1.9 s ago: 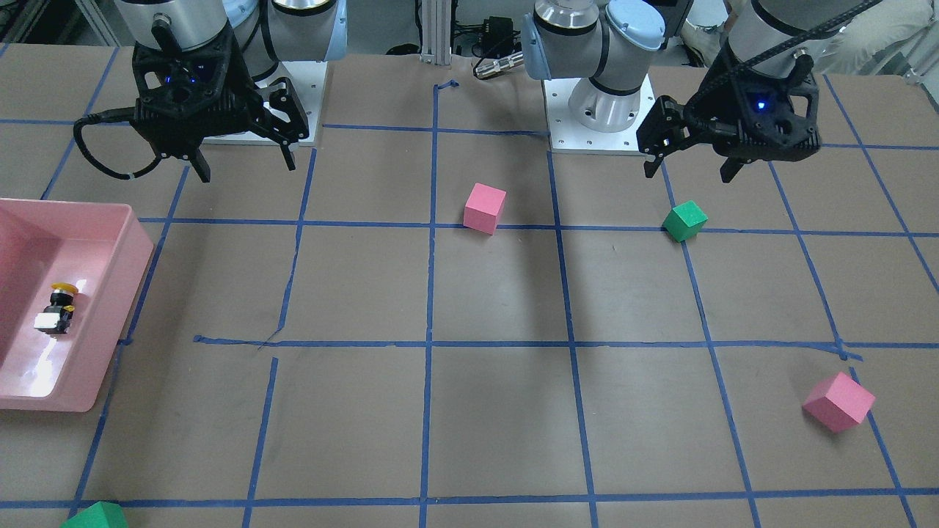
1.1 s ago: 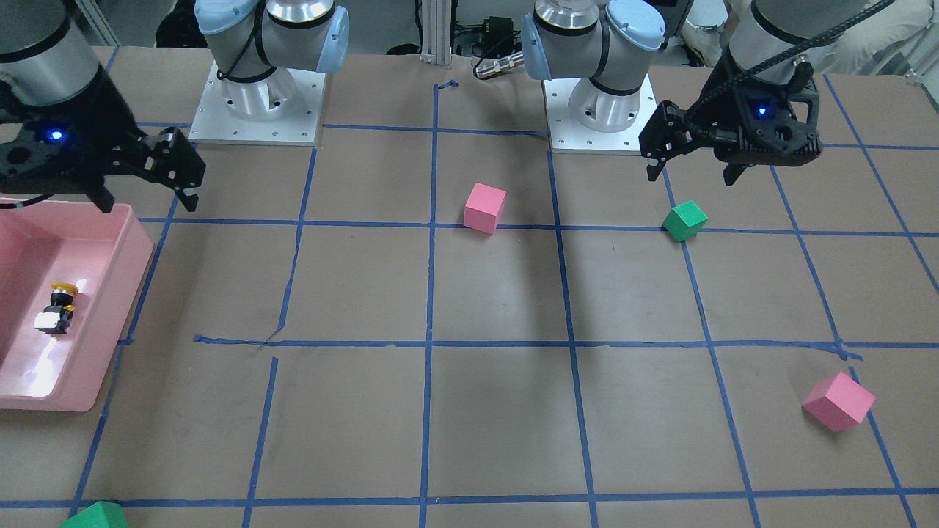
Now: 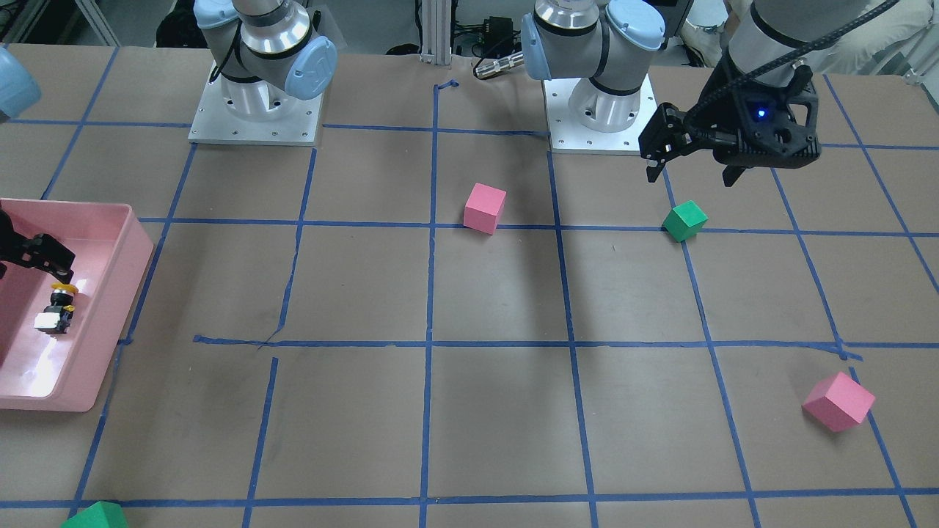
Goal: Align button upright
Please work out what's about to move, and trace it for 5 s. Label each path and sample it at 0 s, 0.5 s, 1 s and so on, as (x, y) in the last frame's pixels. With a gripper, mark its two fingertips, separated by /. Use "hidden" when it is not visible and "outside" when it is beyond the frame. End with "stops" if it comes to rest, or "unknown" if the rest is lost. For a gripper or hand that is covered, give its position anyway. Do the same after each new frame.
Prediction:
yellow-capped push button: (57, 308) (57, 308) (57, 308) (57, 308) (57, 308) (57, 308) (57, 308) (57, 308) (57, 308) (34, 296) (46, 288)
robot's right gripper: (70, 278)/(9, 273) (71, 280)/(12, 275) (74, 282)/(15, 278) (71, 291)/(12, 287) (69, 310)/(12, 305) (76, 313)/(19, 309) (80, 315)/(24, 312) (80, 320)/(27, 317) (69, 322)/(45, 321) (52, 322)/(26, 321) (34, 297)/(5, 296)

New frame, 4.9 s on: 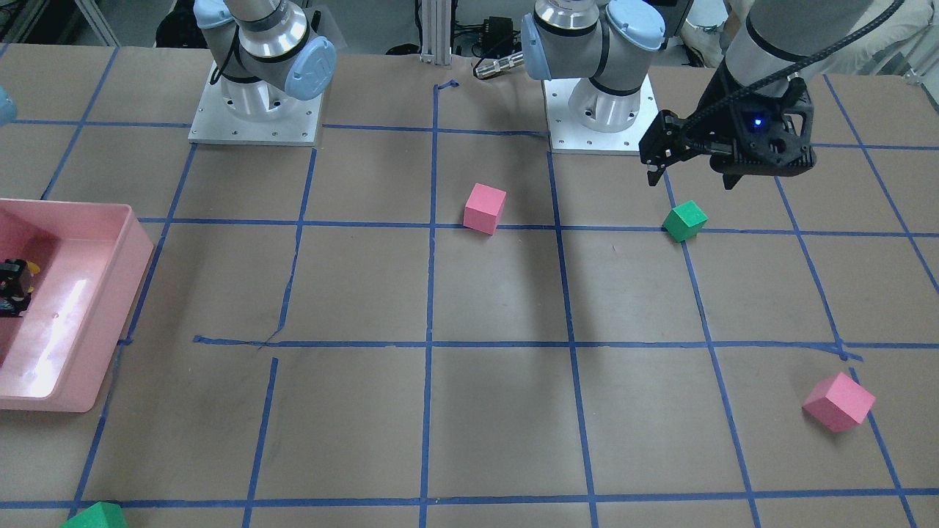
yellow-capped push button: (16, 287) (125, 289) (241, 295) (370, 307) hidden hidden hidden hidden hidden (443, 330) (443, 330)
robot's right gripper: (29, 305)/(1, 304) (106, 293)/(75, 293) (315, 302)/(288, 302) (430, 313)/(406, 314) (456, 335)/(433, 336) (457, 340)/(435, 340) (456, 338)/(433, 339) (456, 338)/(433, 339) (463, 336)/(425, 338) (433, 299)/(372, 306) (321, 193)/(247, 197)

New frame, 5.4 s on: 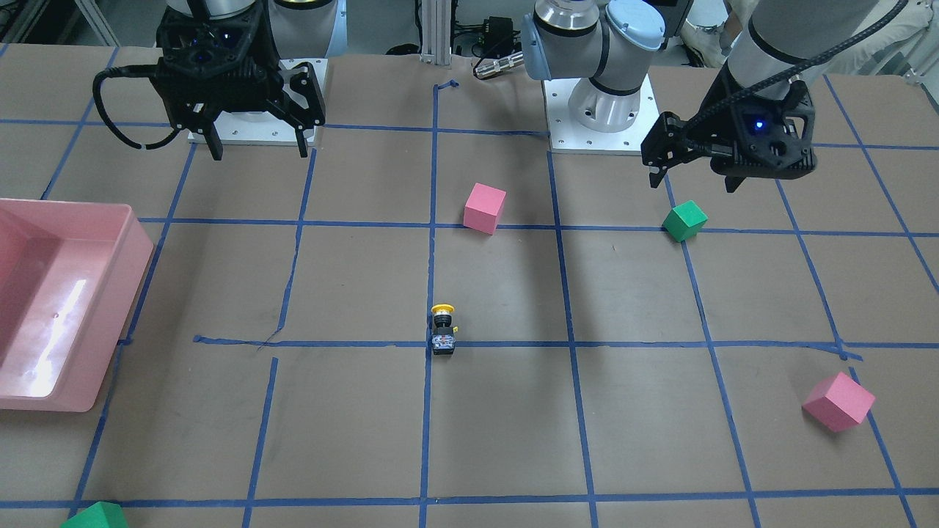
robot's left gripper: (724, 187)/(656, 183) (725, 188)/(656, 185) (725, 188)/(655, 185) (712, 197)/(645, 192) (682, 238)/(620, 232) (617, 267)/(553, 259) (545, 275)/(485, 270) (511, 275)/(454, 274) (491, 299)/(438, 298) (475, 314)/(424, 312) (470, 324)/(419, 322)
robot's right gripper: (304, 152)/(227, 154) (292, 137)/(213, 138) (269, 145)/(189, 142) (244, 134)/(158, 129) (230, 121)/(143, 112) (228, 118)/(140, 109) (228, 119)/(140, 110) (230, 119)/(143, 110) (245, 116)/(159, 112) (261, 120)/(176, 120) (267, 137)/(184, 138)

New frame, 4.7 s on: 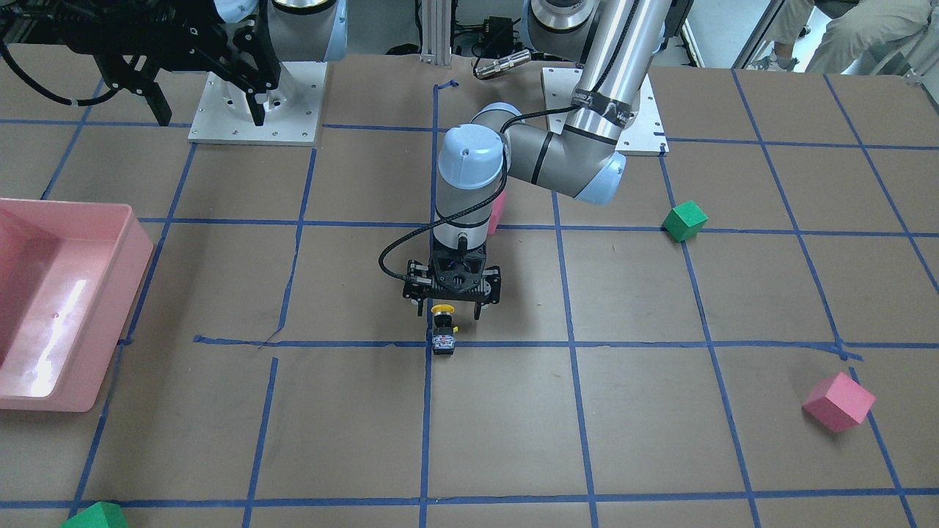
yellow-capped push button: (443, 330) (443, 330) (443, 330) (439, 327) (432, 320) (427, 311) (426, 295) stops
robot's left gripper: (472, 322)/(420, 319) (470, 324)/(420, 321) (456, 325)/(435, 324) (451, 319)/(433, 320) (431, 303)/(415, 310) (424, 300)/(414, 313) (421, 280)/(415, 295) (428, 280)/(424, 296) stops
robot's right gripper: (264, 126)/(179, 126) (271, 152)/(188, 153) (273, 159)/(192, 160) (275, 160)/(194, 161) stops

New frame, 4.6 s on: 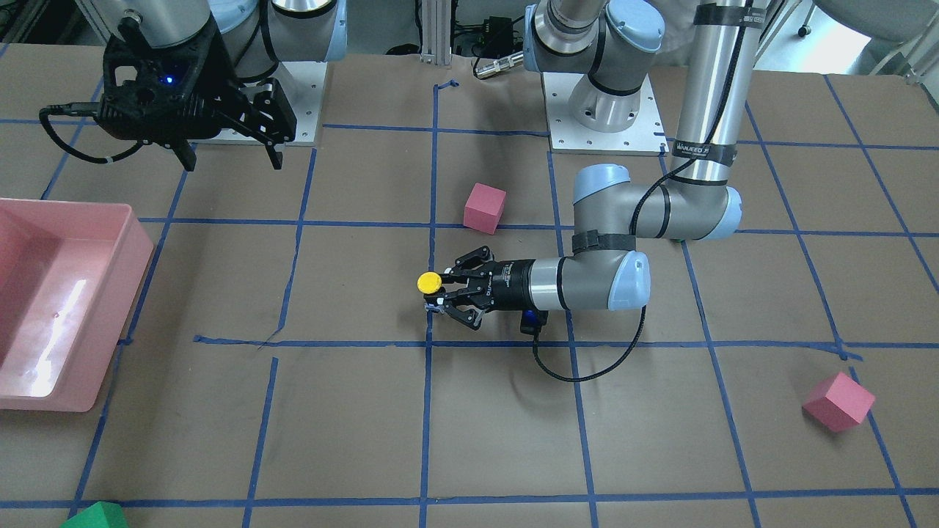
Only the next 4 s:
robot's left gripper: (430, 281)/(426, 297) (430, 280)/(425, 297) (430, 278)/(425, 295) (437, 268)/(427, 305) (484, 276)/(473, 322) (577, 301)/(553, 343) (690, 295)/(636, 316) (718, 251)/(648, 252) (699, 215)/(624, 208)

